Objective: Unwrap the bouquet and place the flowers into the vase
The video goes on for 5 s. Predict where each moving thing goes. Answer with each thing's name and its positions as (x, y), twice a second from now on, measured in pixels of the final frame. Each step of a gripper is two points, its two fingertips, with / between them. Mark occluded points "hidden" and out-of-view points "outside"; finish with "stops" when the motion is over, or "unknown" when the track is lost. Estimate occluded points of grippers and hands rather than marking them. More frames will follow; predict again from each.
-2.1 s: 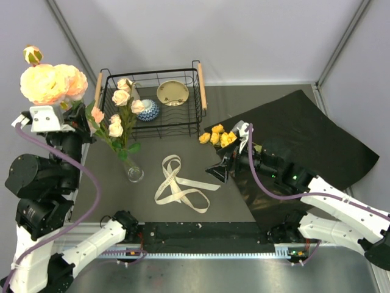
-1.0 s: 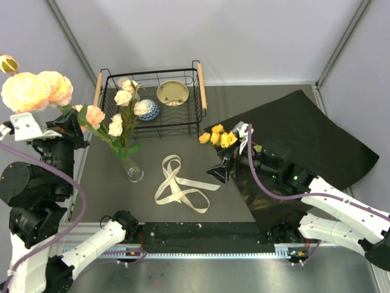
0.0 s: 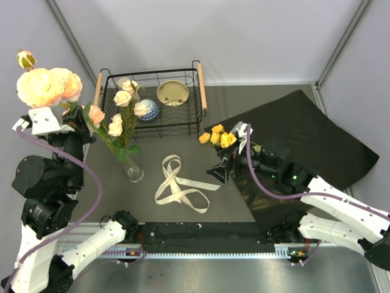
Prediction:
large peach peony stem: (52, 89) (50, 88) (63, 93) (83, 103) (88, 117) (89, 123) (94, 125) stops
yellow rose stem: (239, 145) (239, 145) (239, 145) (239, 145) (239, 145) (239, 145) (239, 145) (239, 145) (239, 145) (247, 136) (254, 123)
small pink rose stem: (96, 124) (97, 124) (98, 124) (100, 124) (104, 127) (106, 129) (110, 129) stops
robot's left gripper: (78, 106)/(78, 106) (77, 104)/(77, 104) (86, 110)/(86, 110) (98, 119)/(98, 119) (106, 131)/(106, 131) (108, 138)/(108, 138) (98, 144)/(112, 139) (115, 149)/(134, 160) (179, 166)/(182, 183) (169, 173)/(172, 194) (179, 165)/(184, 181)
robot's right gripper: (206, 170)/(217, 154) (206, 170)/(217, 154) (205, 170)/(217, 155) (205, 171)/(216, 155) (205, 171)/(216, 155) (205, 171)/(216, 155) (207, 170)/(219, 154) (243, 147)/(260, 141) (249, 152)/(260, 144) (251, 147)/(252, 146) (266, 126)/(266, 126)

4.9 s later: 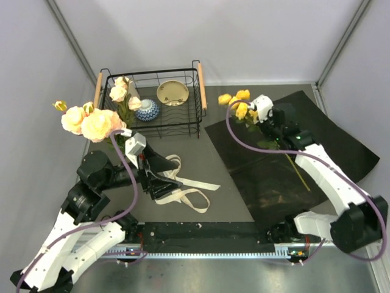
yellow rose stem: (256, 126) (239, 116) (225, 121) (216, 122) (176, 119) (139, 116) (110, 111) (109, 105) (108, 101) (117, 106) (129, 115)
robot's left gripper: (178, 166)/(183, 183) (206, 154)/(211, 164) (221, 136)/(231, 144) (223, 135)/(228, 139) (215, 135)/(215, 135) (134, 131)/(134, 131) (118, 125)/(118, 125) (112, 117)/(112, 117) (112, 112)/(112, 112) (116, 113)/(116, 113) (125, 123)/(125, 123)
robot's right gripper: (266, 128)/(266, 128) (247, 127)/(247, 127) (235, 139)/(235, 139) (231, 145)/(231, 145) (227, 155)/(234, 140) (228, 152)/(239, 139) (226, 150)/(237, 139) stops

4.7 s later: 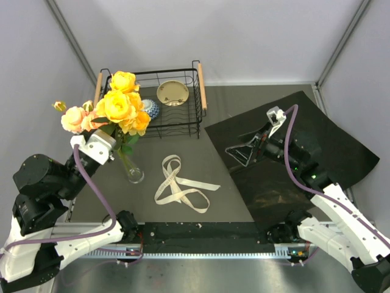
large peach peony stem: (96, 125) (95, 125) (92, 127) (90, 132) (93, 130) (92, 128) (92, 127) (92, 127) (92, 127) (88, 130) (88, 130)
yellow rose stem: (123, 109) (134, 121) (134, 124) (134, 124) (140, 124) (139, 121) (136, 120) (133, 120) (131, 118) (124, 118) (123, 119)
small cream rose stem: hidden (125, 110) (117, 109) (117, 111) (122, 110) (123, 109) (114, 107) (111, 106) (112, 106) (106, 108) (105, 108)
robot's left gripper: (121, 119)/(121, 119) (130, 129)/(130, 129) (130, 134)/(130, 134) (130, 137)/(130, 137) (136, 136)/(136, 136) (134, 135)/(134, 135) (132, 134)/(132, 134) (131, 134)/(131, 134) (129, 131)/(129, 131) (126, 135)/(126, 135) (126, 135)/(126, 135)

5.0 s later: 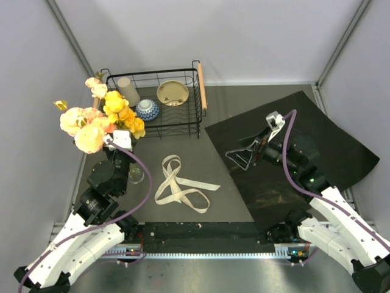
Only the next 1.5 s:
yellow rose stem: (123, 119) (130, 123) (128, 123) (126, 124)
robot's left gripper: (126, 135)/(126, 135) (123, 137)/(132, 138) (119, 139)/(132, 141) (104, 138)/(132, 143)

